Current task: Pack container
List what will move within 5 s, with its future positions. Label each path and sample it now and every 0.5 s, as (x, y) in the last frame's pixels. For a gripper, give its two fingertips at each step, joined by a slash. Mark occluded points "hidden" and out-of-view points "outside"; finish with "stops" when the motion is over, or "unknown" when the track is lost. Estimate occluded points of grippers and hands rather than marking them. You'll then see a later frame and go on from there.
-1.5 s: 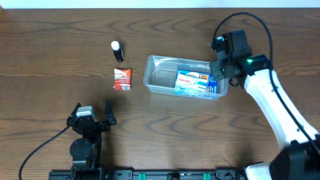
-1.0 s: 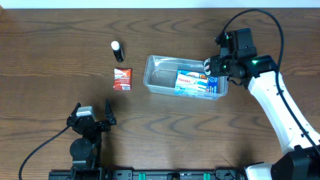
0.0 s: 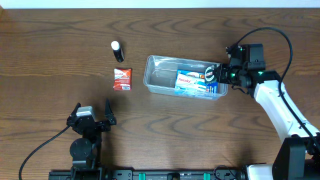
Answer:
white Panadol box: (192, 83) (190, 82) (189, 80) (189, 80) (189, 80) (189, 77) stops
green Zam-Buk box: (211, 74) (212, 78) (214, 83) (214, 83) (214, 83) (213, 78) (213, 74) stops
robot's right gripper: (215, 72)/(217, 72) (212, 70)/(222, 72) (217, 72)/(224, 73) (216, 86)/(216, 86) (212, 97)/(212, 97) (213, 99)/(213, 99) (212, 92)/(212, 92) (200, 76)/(200, 76) (199, 61)/(199, 61) (188, 68)/(188, 68) (192, 78)/(192, 78)

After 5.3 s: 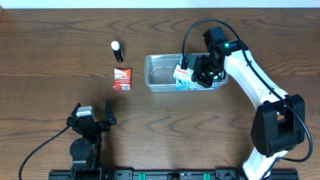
robot's left gripper: (79, 103)/(106, 101) (79, 103)/(106, 101) (79, 103)/(106, 101) (79, 103)/(106, 101) (79, 103)/(106, 101) (79, 103)/(106, 101) (79, 103)/(106, 100) (81, 101)/(108, 99) (79, 80)/(107, 78) (95, 74)/(119, 73) (107, 73)/(129, 75)
robot's right gripper: (192, 81)/(192, 81) (194, 86)/(194, 86) (195, 85)/(195, 85) (192, 66)/(192, 66) (233, 45)/(255, 38) (250, 45)/(273, 44) stops

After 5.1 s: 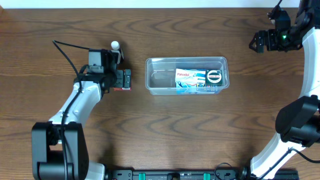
red Panadol packet: (122, 80) (122, 80) (122, 80) (122, 80) (122, 80) (123, 80) (122, 80) (123, 69) (145, 65) (162, 61) hidden
robot's left gripper: (107, 73)/(129, 75) (108, 75)/(130, 77) (111, 74)/(132, 76) (111, 77)/(132, 78) (114, 77)/(132, 79) (116, 78)/(130, 79) (115, 79)/(130, 80) (114, 69)/(130, 71) (135, 57)/(152, 58) (156, 65)/(171, 66) (157, 69)/(172, 70)

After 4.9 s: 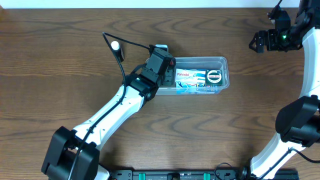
robot's left gripper: (157, 67)/(172, 69) (157, 73)/(172, 74) (158, 74)/(172, 75) (160, 73)/(174, 75) (160, 73)/(174, 75) (160, 74)/(174, 76) (159, 74)/(175, 76) (160, 76)/(166, 76) (154, 74)/(156, 75) stops

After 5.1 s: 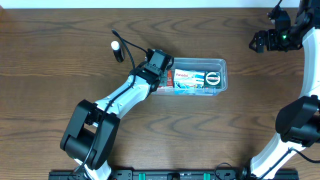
small dark bottle with white cap: (118, 51) (118, 51) (118, 51) (118, 51) (118, 51) (118, 51) (118, 51) (118, 51) (118, 52) (117, 52) (126, 59)
robot's left gripper: (156, 74)/(157, 74) (159, 77)/(159, 77) (147, 48)/(147, 48) (96, 35)/(116, 33) (102, 39)/(121, 37) (106, 42)/(124, 41) (110, 46)/(122, 45) (112, 46)/(121, 45) (113, 45)/(119, 45) (110, 45)/(117, 45) (122, 48)/(129, 49)

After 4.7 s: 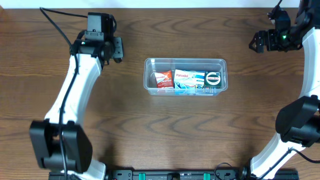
small dark bottle with white cap: (116, 53) (133, 64) (148, 73) (150, 77) hidden hidden hidden hidden hidden hidden (151, 80)
robot's left gripper: (110, 45)/(117, 45) (128, 54)/(135, 55) (146, 65)/(152, 67) (147, 70)/(154, 71) (148, 74)/(154, 75) (152, 74)/(158, 75) (150, 75)/(157, 76) (153, 74)/(159, 74) (150, 73)/(161, 74) (143, 64)/(156, 65) (86, 55)/(113, 49)

